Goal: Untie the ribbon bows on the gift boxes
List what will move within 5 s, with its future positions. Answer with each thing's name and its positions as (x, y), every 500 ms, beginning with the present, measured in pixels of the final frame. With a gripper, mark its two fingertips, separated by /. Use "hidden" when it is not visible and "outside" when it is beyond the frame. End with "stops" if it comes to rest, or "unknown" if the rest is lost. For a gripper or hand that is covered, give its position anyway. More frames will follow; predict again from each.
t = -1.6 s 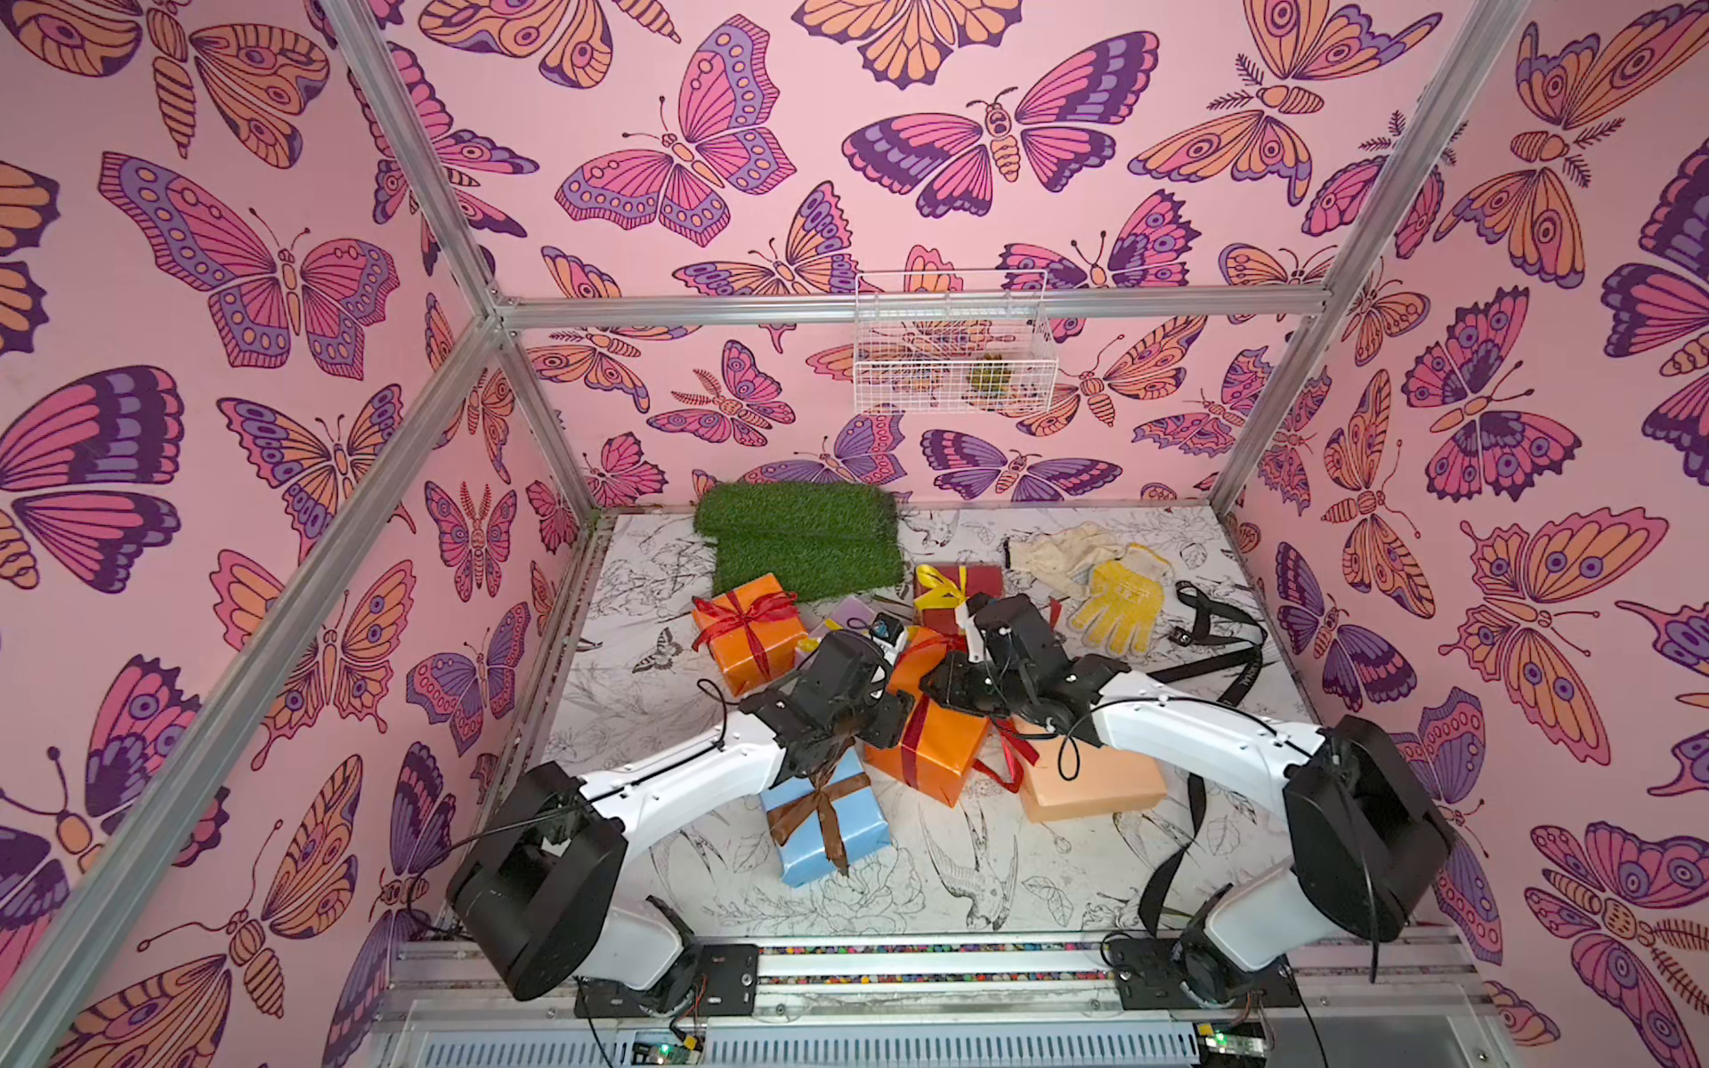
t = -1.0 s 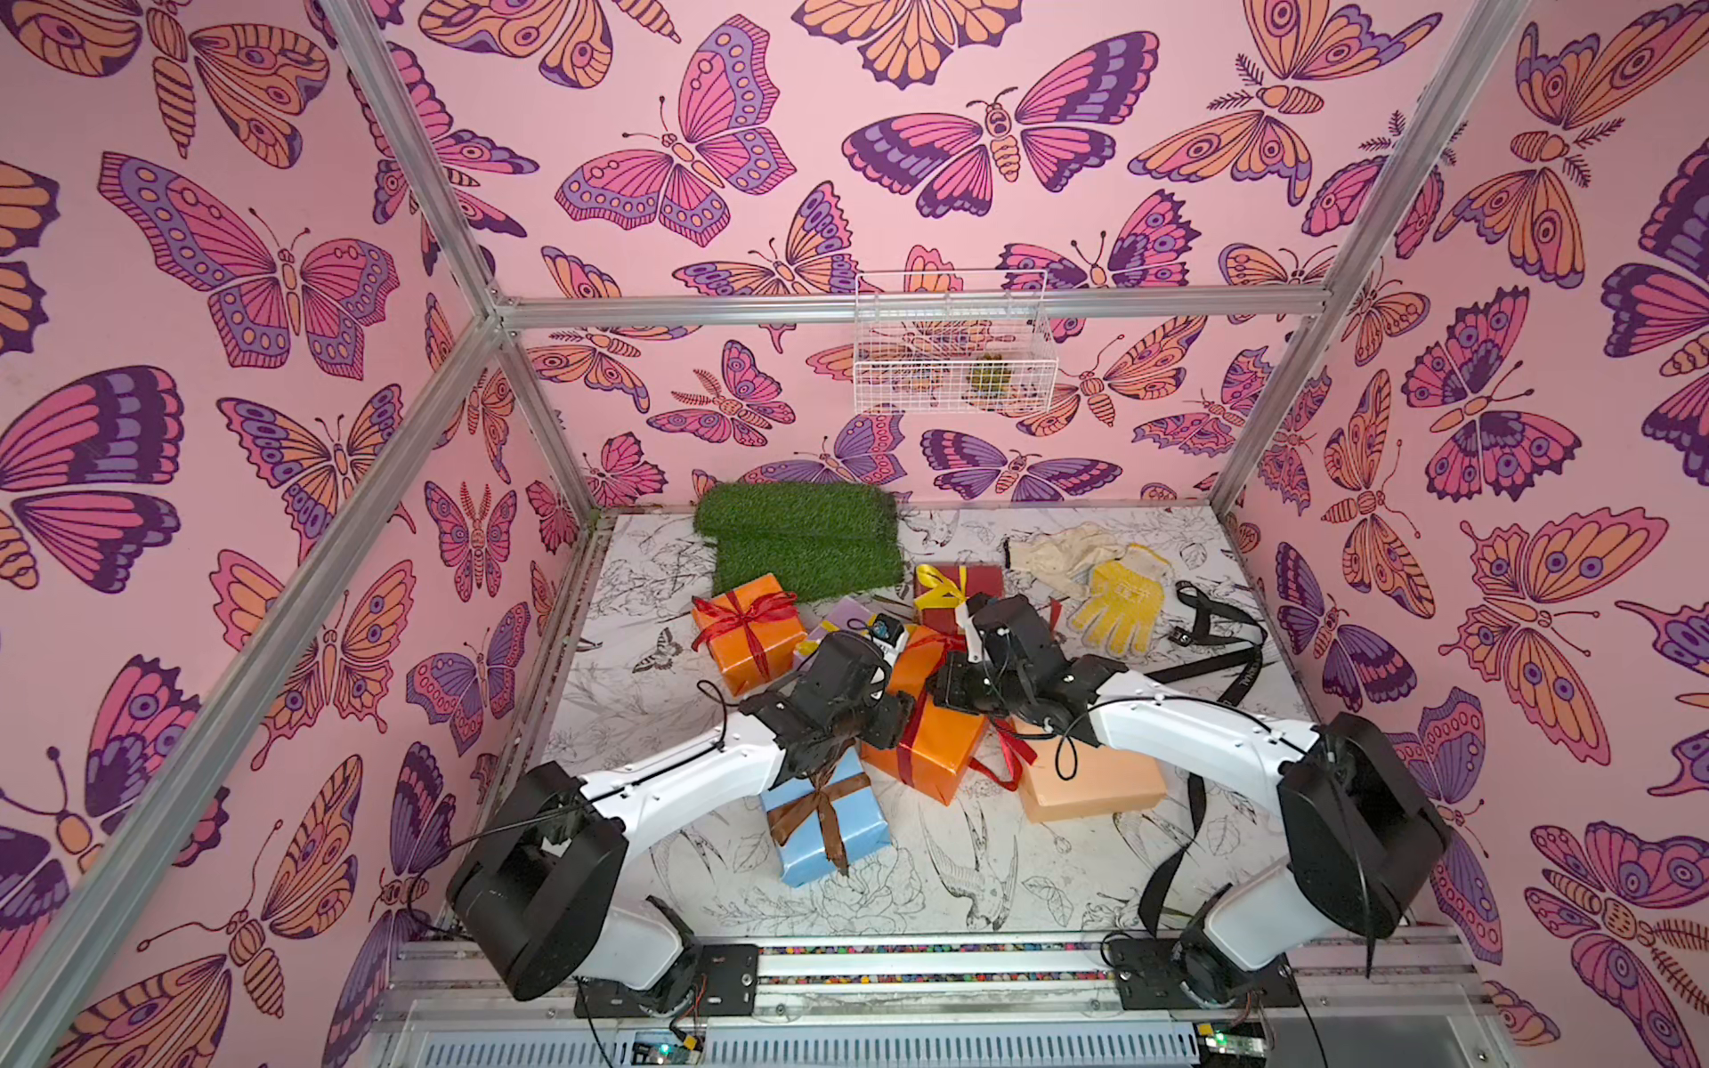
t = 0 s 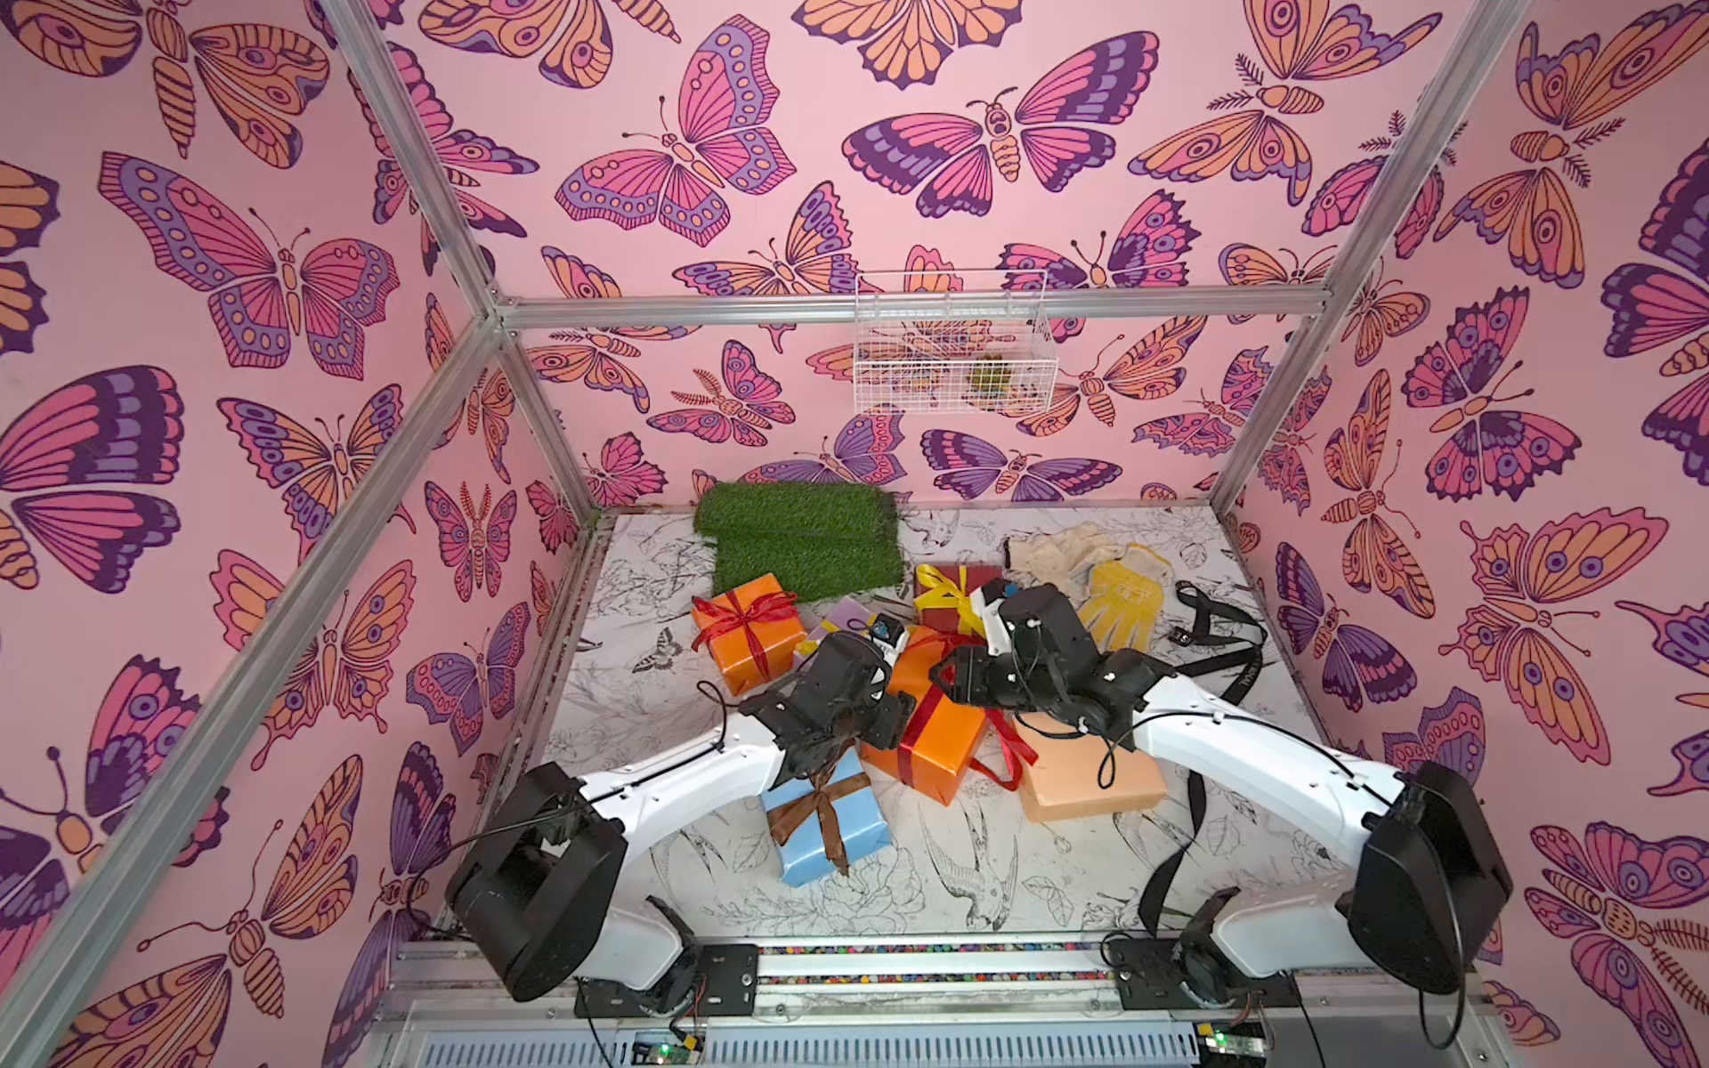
long red ribbon: (953, 708) (953, 708) (953, 708) (953, 708) (951, 705) (952, 697) (953, 688) (959, 641) (997, 548) (1089, 469) (1195, 442)
robot's right gripper: (927, 671)/(951, 675) (928, 690)/(942, 697) (929, 679)/(938, 689) (924, 677)/(929, 683) (918, 679)/(918, 679) (925, 672)/(925, 672) (929, 638)/(929, 638) (965, 529)/(965, 529) (1064, 331)/(1064, 331) (1276, 142)/(1276, 142) (1579, 49)/(1579, 49)

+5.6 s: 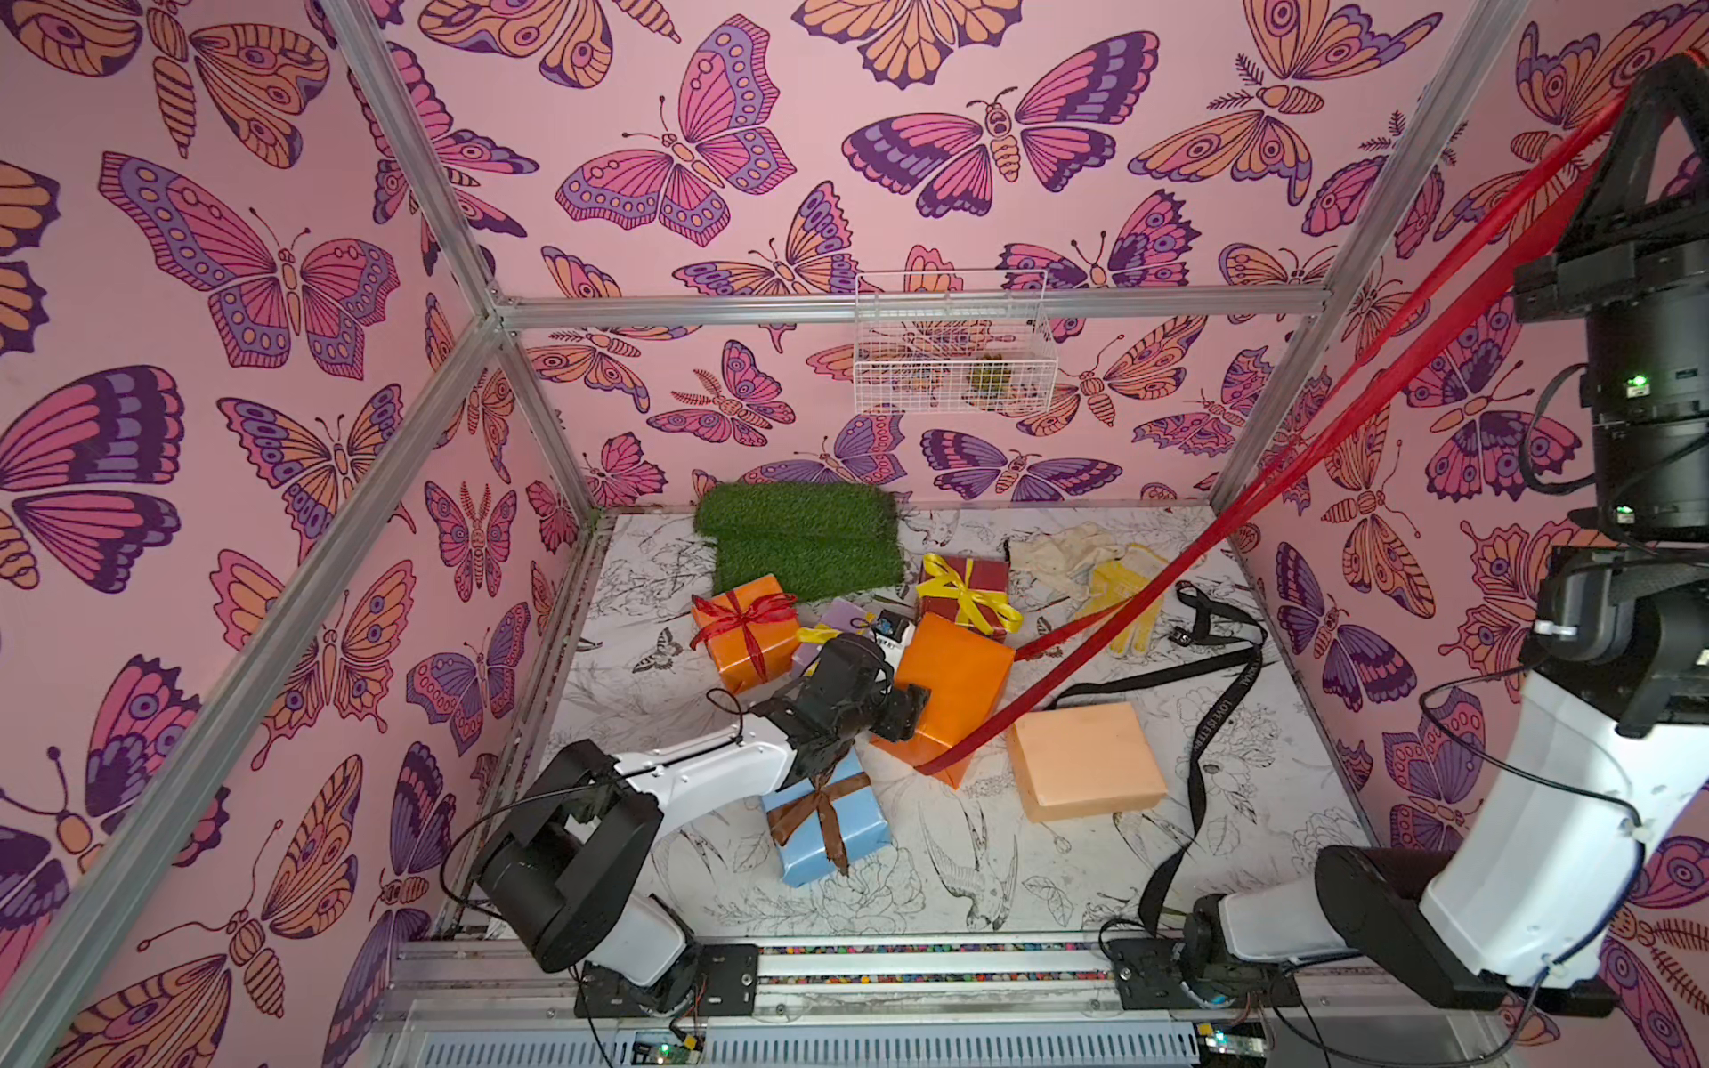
long red ribbon: (1322, 446) (1360, 484) (1339, 577) (1203, 674) (1140, 704) (1134, 701) (1135, 693) stops
robot's left gripper: (885, 676)/(925, 695) (880, 671)/(927, 689) (853, 679)/(914, 703) (834, 666)/(897, 695) stops
robot's right gripper: (1695, 52)/(1695, 52) outside outside (1381, 345)/(1381, 345) (1226, 524)/(1226, 524) (1166, 559)/(1206, 577) (1036, 609)/(1066, 618) (1010, 745)/(1030, 750) (985, 779)/(1006, 789) (978, 754)/(991, 762) (1020, 697)/(1020, 697)

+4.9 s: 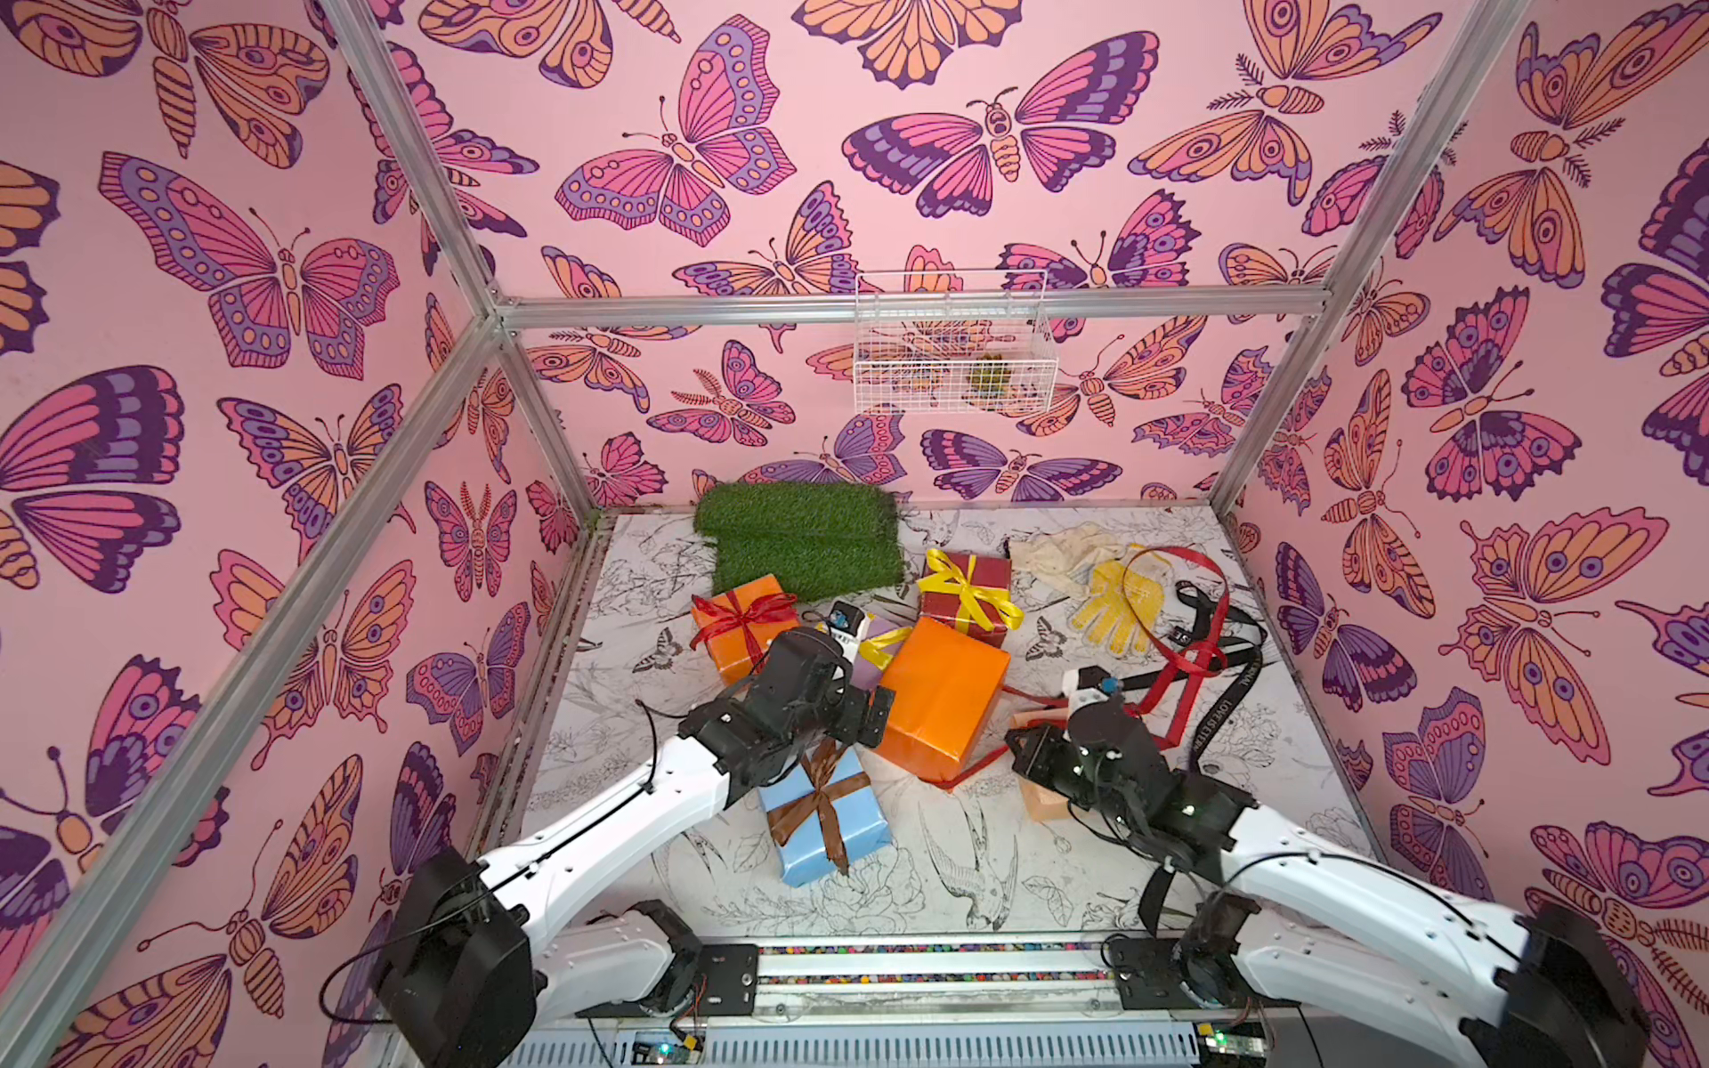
long red ribbon: (1138, 684) (1134, 670) (1132, 662) (1132, 660) stops
robot's left gripper: (826, 668)/(890, 694) (832, 671)/(895, 698) (836, 674)/(898, 701) (845, 683)/(904, 710) (845, 682)/(904, 710) (844, 680)/(904, 709) (843, 679)/(903, 708) (841, 673)/(902, 703) (822, 652)/(888, 677) (756, 712)/(823, 711) (727, 767)/(786, 753)
robot's right gripper: (1005, 732)/(1005, 732) (1164, 566)/(1165, 567) (1108, 624)/(1145, 642) (1148, 698)/(1187, 725) (1151, 719)/(1167, 752) (1149, 716)/(1156, 739) (1152, 717)/(1152, 718) (1202, 601)/(1202, 602) (1150, 582)/(1188, 611) (980, 633)/(1009, 632) (844, 727)/(859, 721)

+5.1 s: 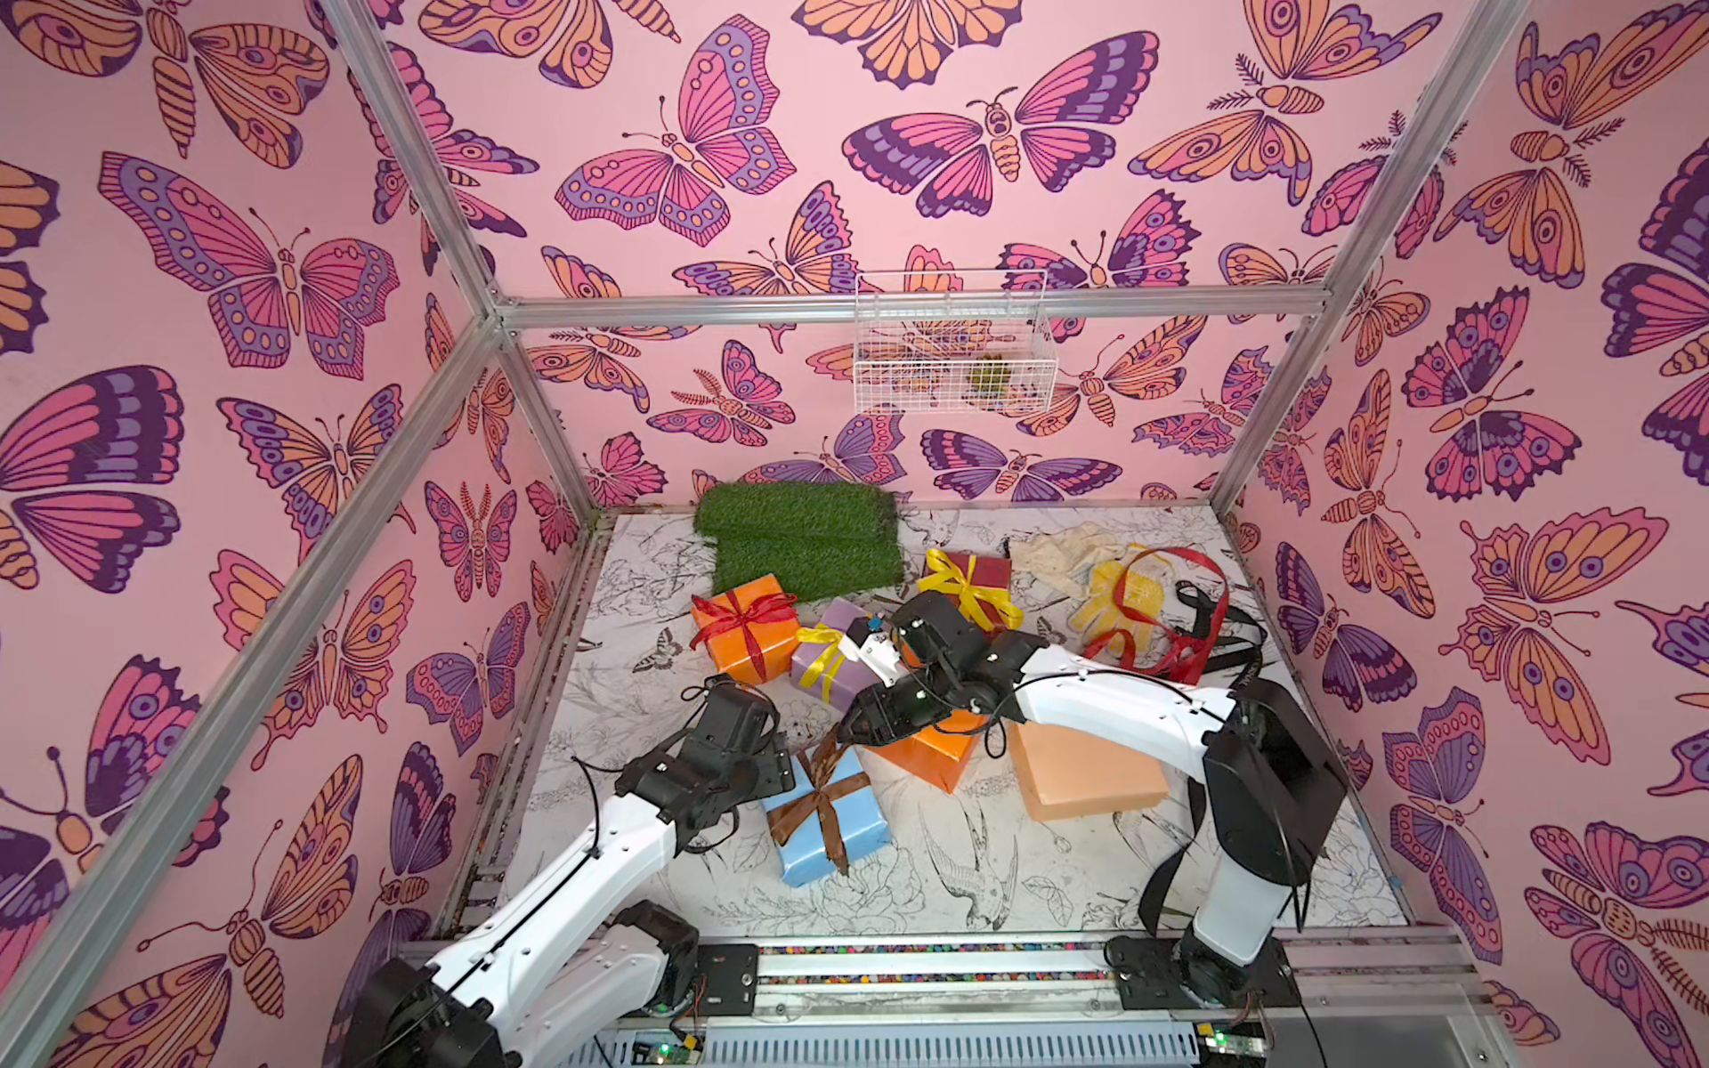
light blue gift box: (825, 817) (825, 817) (828, 817) (828, 817) (828, 817) (828, 817) (828, 817) (830, 815) (834, 807) (844, 787) (846, 782)
brown ribbon: (820, 798) (820, 798) (825, 801) (825, 801) (825, 801) (825, 801) (825, 801) (827, 790) (839, 768) (868, 752) (876, 748)
robot's left gripper: (730, 771)/(783, 757) (753, 763)/(797, 750) stops
robot's right gripper: (832, 735)/(847, 729) (810, 747)/(823, 744) (820, 747)/(835, 745) (831, 750)/(847, 749) (822, 751)/(837, 751) (814, 748)/(827, 748) (809, 744)/(809, 744) (801, 699)/(801, 699) (844, 573)/(844, 573) (921, 527)/(931, 527) (901, 705)/(924, 697)

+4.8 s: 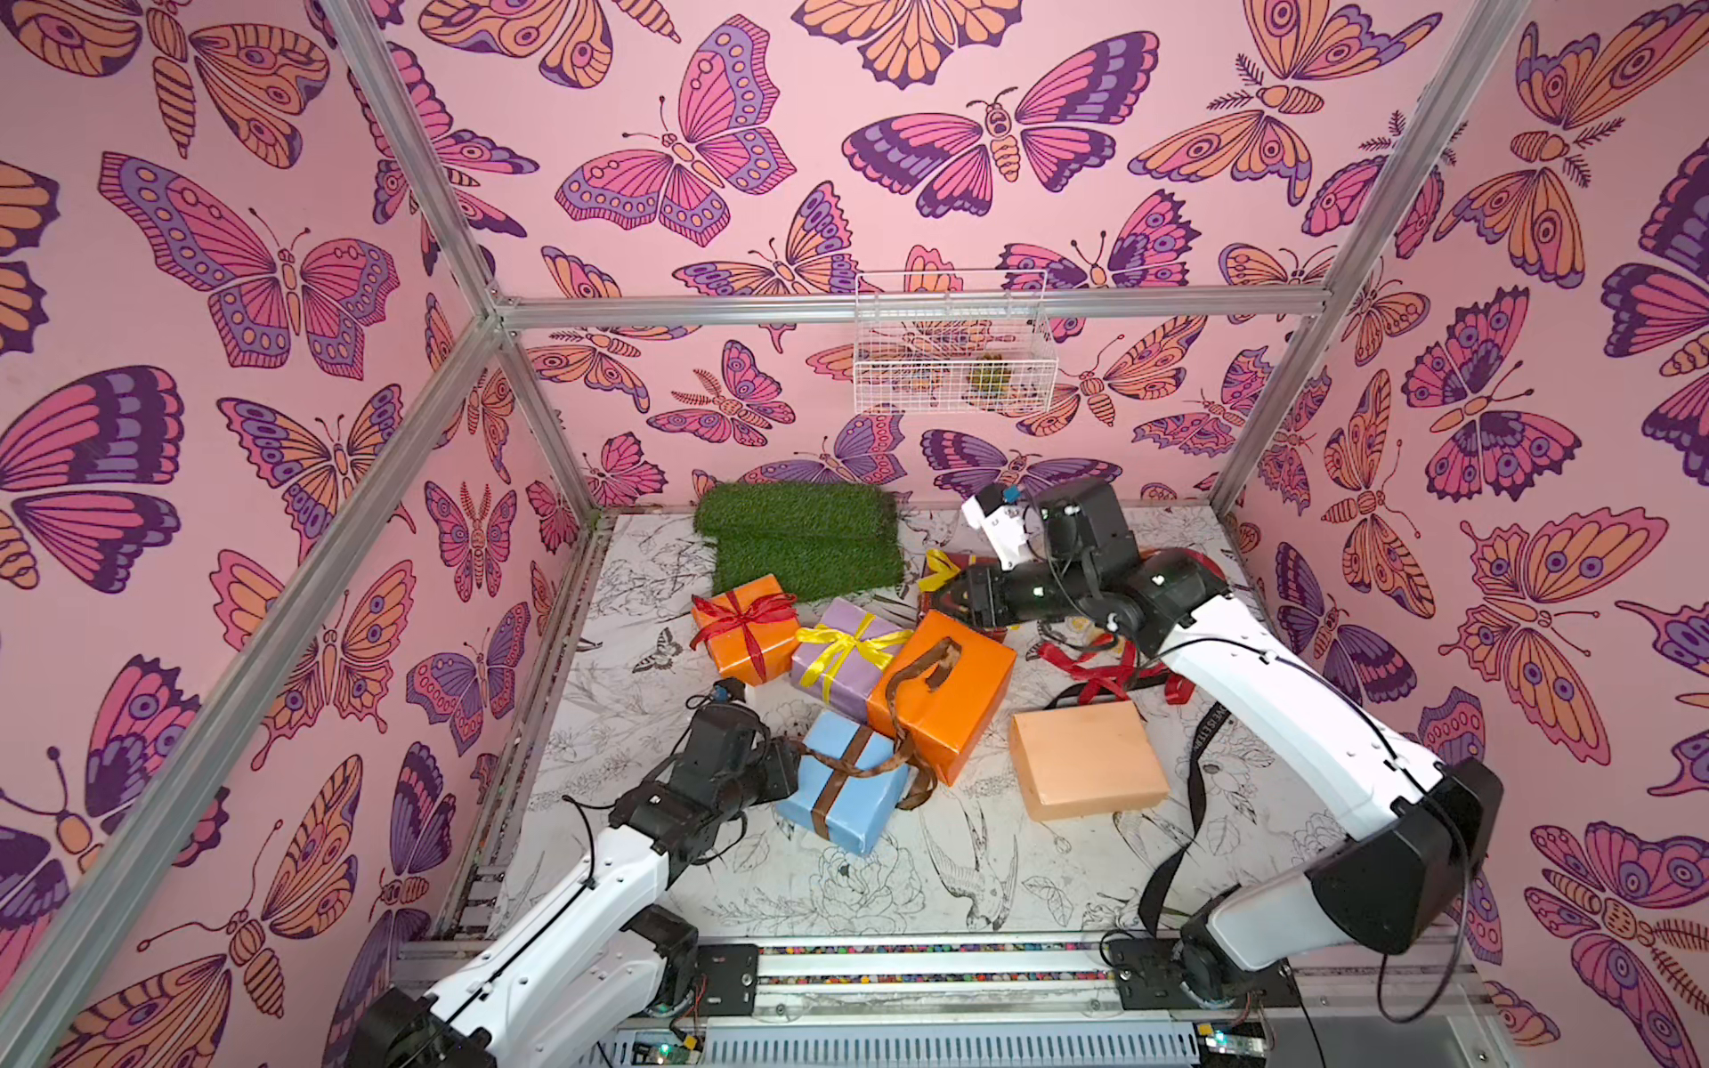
brown ribbon: (876, 748) (876, 748) (876, 748) (876, 748) (873, 748) (866, 750) (865, 748) (863, 740) (856, 738) (848, 732) (844, 726)
robot's right gripper: (926, 598)/(945, 595) (881, 771)/(904, 764) (851, 768)/(874, 766) (874, 764)/(893, 763) (876, 757)/(901, 759) (875, 755)/(891, 756) (866, 739)/(891, 742) (856, 713)/(868, 714) (853, 716)/(853, 716) (819, 642)/(819, 642) (829, 652)/(859, 647)

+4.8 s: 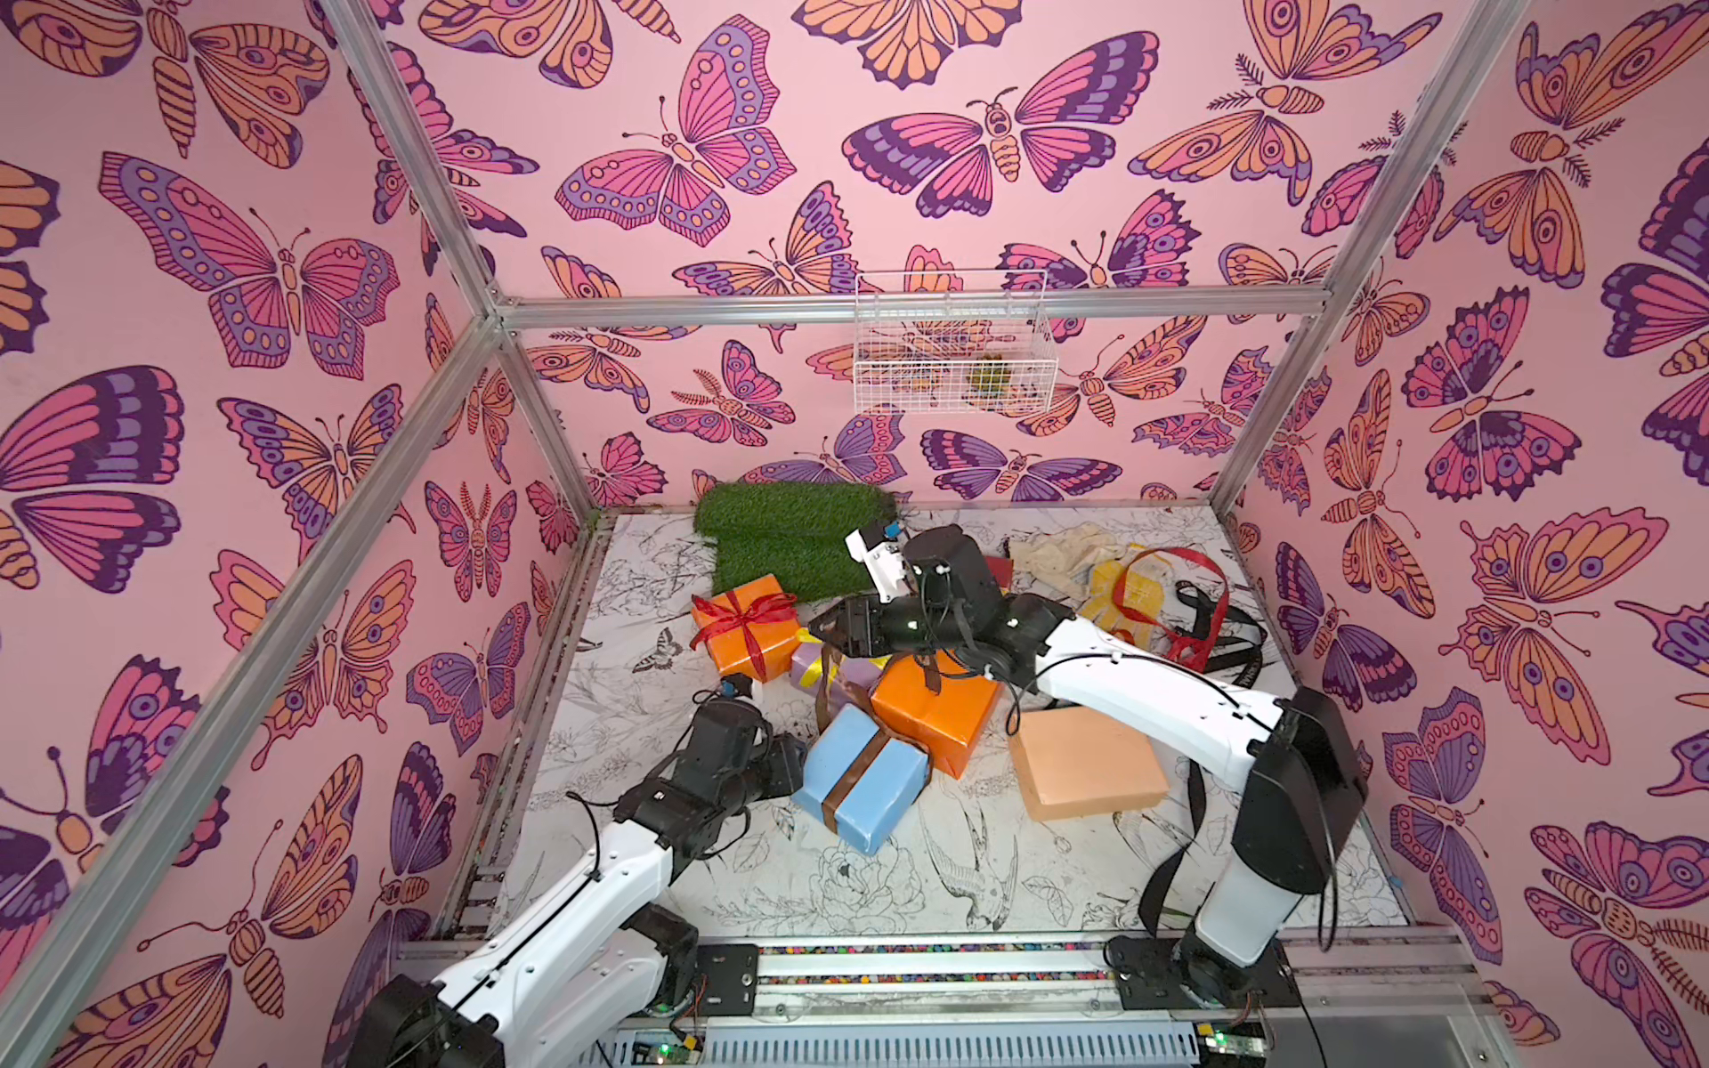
robot's left gripper: (771, 755)/(802, 748) (783, 751)/(813, 746) (794, 750)/(824, 746) stops
robot's right gripper: (807, 625)/(829, 622) (882, 717)/(906, 714) (858, 757)/(878, 762) (856, 751)/(872, 758) (840, 739)/(855, 746) (834, 729)/(840, 732) (843, 736)/(843, 737) (856, 726)/(856, 726) (847, 689)/(847, 689) (862, 595)/(862, 595) (894, 678)/(918, 672)

